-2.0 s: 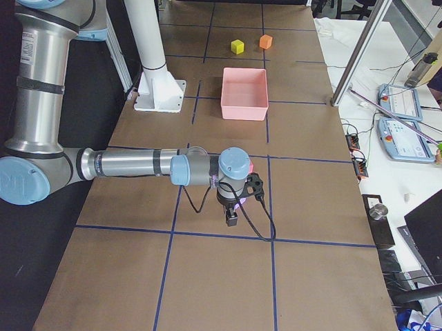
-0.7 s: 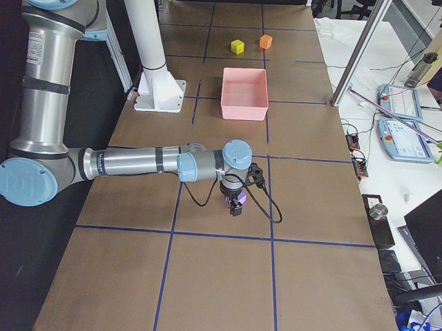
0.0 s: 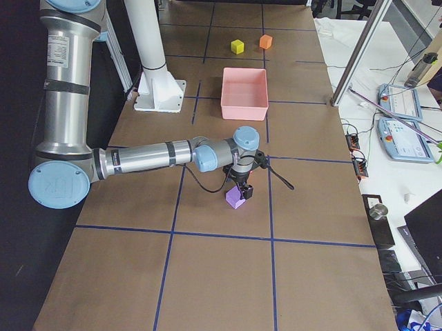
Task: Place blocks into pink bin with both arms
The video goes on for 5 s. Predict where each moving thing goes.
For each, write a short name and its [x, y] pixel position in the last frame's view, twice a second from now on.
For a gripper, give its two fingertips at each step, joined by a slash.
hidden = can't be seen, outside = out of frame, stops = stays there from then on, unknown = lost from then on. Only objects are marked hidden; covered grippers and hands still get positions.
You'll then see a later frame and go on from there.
purple block: [235, 198] [235, 198] [235, 198] [235, 189] [236, 176] [235, 155] [231, 116] [230, 102] stops
robot's left gripper: outside/[236, 0] outside/[236, 0] outside/[236, 0] outside/[236, 0] outside outside/[236, 1] [240, 12]/[235, 15] [242, 27]/[234, 30] [242, 38]/[233, 41] [244, 42]/[234, 46] [242, 44]/[232, 48]
robot's right gripper: [229, 182]/[241, 198] [227, 184]/[241, 199] [227, 187]/[240, 201] [229, 190]/[241, 203] [231, 187]/[240, 195] [234, 148]/[242, 156] [230, 107]/[236, 115] [226, 90]/[229, 98] [229, 85]/[232, 97] stops

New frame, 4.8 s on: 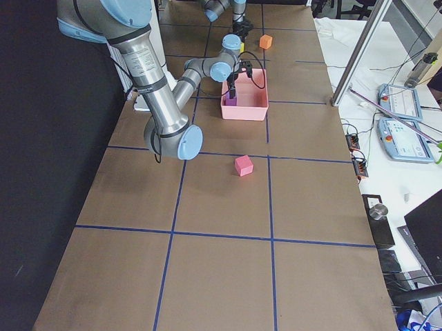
pink-red block: [244, 165] [244, 165] [244, 165] [244, 165] [244, 165] [244, 165] [244, 165] [244, 165] [244, 165] [245, 160] [249, 142]
yellow block: [238, 47] [238, 47] [238, 47] hidden hidden hidden hidden [245, 87] stops
robot's left gripper: [242, 43]/[232, 48] [241, 45]/[231, 49] [239, 47]/[233, 50] [244, 50]/[240, 52] [241, 66]/[238, 68] [239, 69]/[235, 73] [239, 69]/[234, 73] [238, 70]/[234, 74] [238, 69]/[233, 73] [240, 66]/[235, 69] [253, 47]/[247, 51]
robot's right gripper: [229, 85]/[231, 98] [228, 85]/[230, 98] [229, 87]/[230, 100] [235, 104]/[235, 119] [239, 127]/[240, 142] [244, 140]/[245, 155] [245, 147]/[252, 162] [243, 152]/[252, 165] [238, 159]/[247, 172] [237, 163]/[244, 172] [241, 140]/[248, 149]

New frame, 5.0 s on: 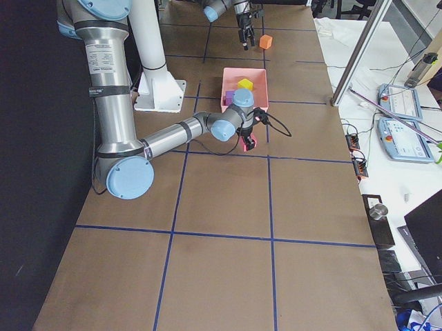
pink-red block: [249, 142] [249, 129] [250, 117] [251, 104] [249, 103] stops
orange block: [266, 42] [266, 42] [266, 42] [266, 42] [266, 42] [266, 42] [266, 42] [266, 43] [267, 44] [263, 50] [253, 57]
robot's left gripper: [253, 47]/[247, 51] [260, 31]/[251, 37] [265, 16]/[257, 23] [264, 16]/[257, 23] [268, 25]/[260, 31] [268, 29]/[262, 35] [266, 37]/[259, 42] [264, 43]/[257, 48] [267, 44]/[262, 48] [271, 46]/[268, 48] [251, 60]/[248, 60]
robot's right gripper: [241, 140]/[248, 149] [243, 98]/[246, 109] [238, 86]/[239, 96] [238, 85]/[240, 98] [235, 86]/[237, 100] [233, 89]/[235, 103] stops

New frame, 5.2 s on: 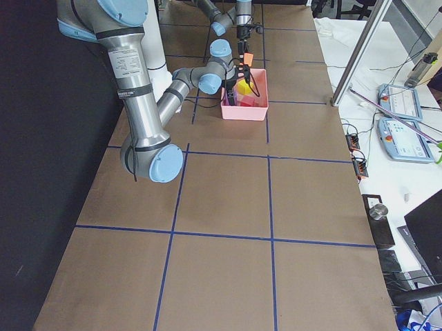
orange block: [247, 60] [242, 64] hidden hidden hidden [233, 90] stops
robot's left gripper: [245, 63]/[243, 63] [241, 67]/[238, 67] [242, 62]/[238, 62] [252, 41]/[247, 44] [258, 20]/[252, 24] [258, 2]/[254, 6] outside outside outside stops
robot's right gripper: [232, 90]/[233, 105] [232, 91]/[233, 106] [233, 96]/[234, 111] [238, 111]/[240, 127] [240, 136]/[244, 153] [234, 168]/[242, 187] [226, 186]/[233, 207] [221, 189]/[228, 211] stops

